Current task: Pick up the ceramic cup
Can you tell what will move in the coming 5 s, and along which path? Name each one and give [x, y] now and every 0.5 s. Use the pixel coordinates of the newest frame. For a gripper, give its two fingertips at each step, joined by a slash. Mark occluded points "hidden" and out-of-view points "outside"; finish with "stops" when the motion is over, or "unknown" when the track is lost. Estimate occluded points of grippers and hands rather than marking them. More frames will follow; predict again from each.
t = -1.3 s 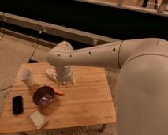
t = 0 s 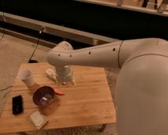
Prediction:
robot's right gripper: [59, 89]/[76, 87] [59, 89]/[76, 87] [59, 89]/[76, 87] [55, 84]/[71, 83] [47, 72]/[63, 70] [38, 66]/[54, 63] [32, 64]/[48, 61] [28, 67]/[43, 65] [26, 71]/[41, 69] [25, 74]/[40, 72] [26, 76]/[40, 74]

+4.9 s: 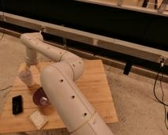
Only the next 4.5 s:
pale ceramic cup: [27, 78] [27, 78] [29, 79] [28, 75] [27, 71] [26, 68] [26, 70] stops
robot's right gripper: [26, 76]/[40, 74] [29, 79]/[38, 77] [34, 78]/[36, 78] [34, 74]/[35, 73] [34, 69]/[35, 69] [32, 66]/[33, 66] [32, 68]/[33, 68] [34, 71]/[35, 70] [34, 70]/[35, 70] [34, 69]/[35, 69]

